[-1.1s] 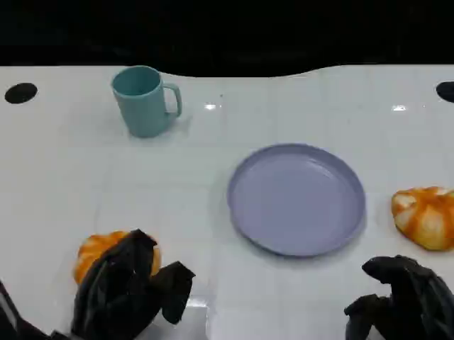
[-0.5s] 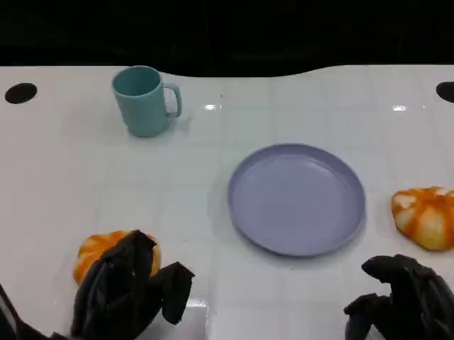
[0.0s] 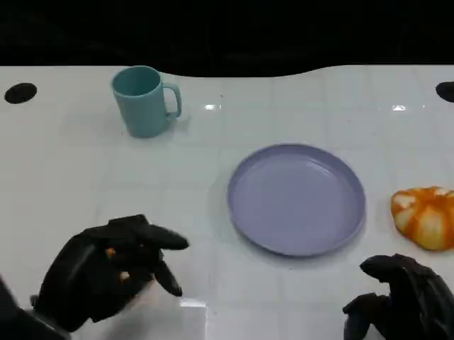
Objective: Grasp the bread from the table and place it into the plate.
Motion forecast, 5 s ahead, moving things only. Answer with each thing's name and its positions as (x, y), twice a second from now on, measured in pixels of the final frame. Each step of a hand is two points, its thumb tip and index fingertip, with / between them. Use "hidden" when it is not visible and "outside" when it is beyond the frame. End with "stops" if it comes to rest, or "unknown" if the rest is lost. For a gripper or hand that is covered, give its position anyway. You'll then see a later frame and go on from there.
orange striped bread bun: (118, 261) (118, 261) (118, 263) (116, 261) (115, 251) (154, 217) (192, 183) (231, 149) (255, 172) (279, 195) (302, 218)
left robot hand: (179, 293)/(187, 244) (149, 308)/(166, 195) (126, 310)/(152, 203) (119, 298)/(143, 229) (124, 276)/(138, 227) (157, 240)/(169, 191) (190, 203)/(201, 155) (223, 166)/(233, 120) (240, 178)/(257, 126) (256, 189)/(282, 132) (272, 200)/(306, 139)

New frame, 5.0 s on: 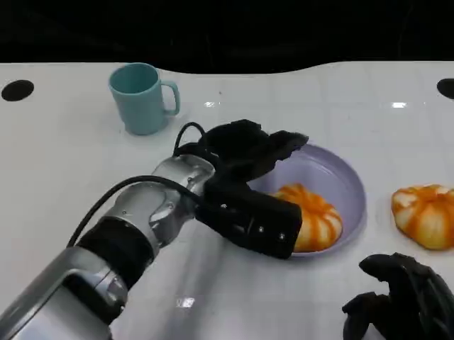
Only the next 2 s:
left robot hand: (272, 200)/(306, 139) (270, 201)/(289, 133) (228, 239)/(225, 205) (202, 283)/(190, 230) (176, 327)/(155, 255)

